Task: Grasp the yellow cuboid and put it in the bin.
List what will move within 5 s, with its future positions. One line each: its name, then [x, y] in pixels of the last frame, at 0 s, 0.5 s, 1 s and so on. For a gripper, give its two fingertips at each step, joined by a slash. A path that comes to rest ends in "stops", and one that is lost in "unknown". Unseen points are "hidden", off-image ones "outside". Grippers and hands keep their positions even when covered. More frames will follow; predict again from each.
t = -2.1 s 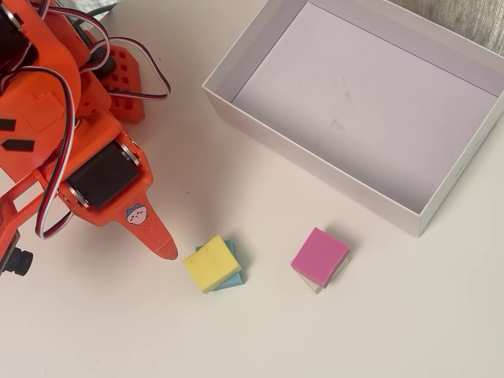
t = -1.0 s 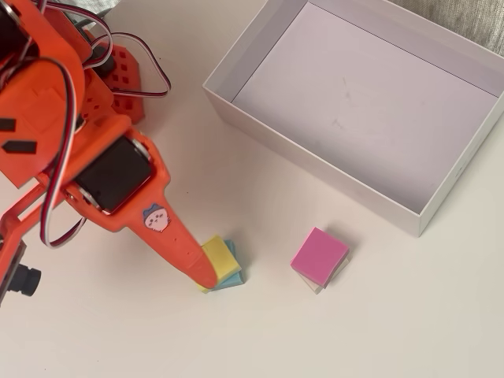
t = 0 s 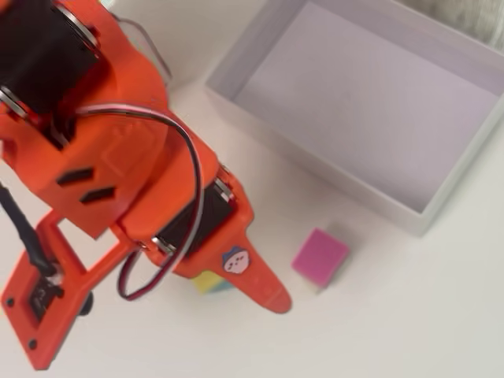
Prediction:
yellow cuboid: [213, 264] [213, 264] [213, 264] [213, 264] [213, 264] [213, 264] [213, 265] [213, 268] [213, 268] [213, 267] [255, 226]
orange robot gripper: [287, 309]/[254, 285] [253, 288]/[212, 257] [252, 294]/[203, 256] [253, 293]/[201, 254] [249, 290]/[197, 251] [254, 285]/[201, 250] [254, 285]/[200, 253] [252, 287]/[198, 255] [247, 281]/[198, 256] [235, 273]/[198, 256] [274, 224]/[238, 214]

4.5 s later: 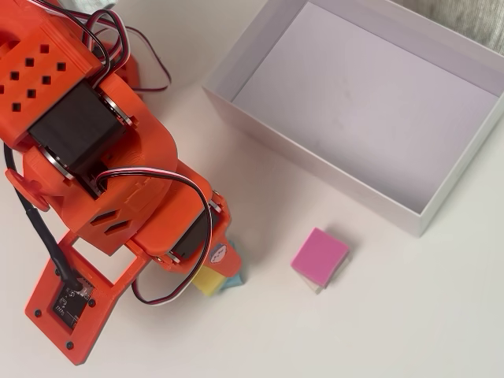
yellow cuboid: [213, 267] [255, 226] [296, 184] [338, 143] [356, 130] [375, 117] stops
orange robot gripper: [235, 273]/[198, 256] [274, 224]/[238, 214] [313, 175]/[279, 171] [353, 125]/[319, 129] [406, 101]/[347, 147] [458, 77]/[375, 165] [195, 279]/[181, 279] [188, 273]/[181, 267] [175, 250]/[170, 245] [173, 245]/[168, 240] [173, 245]/[168, 240]

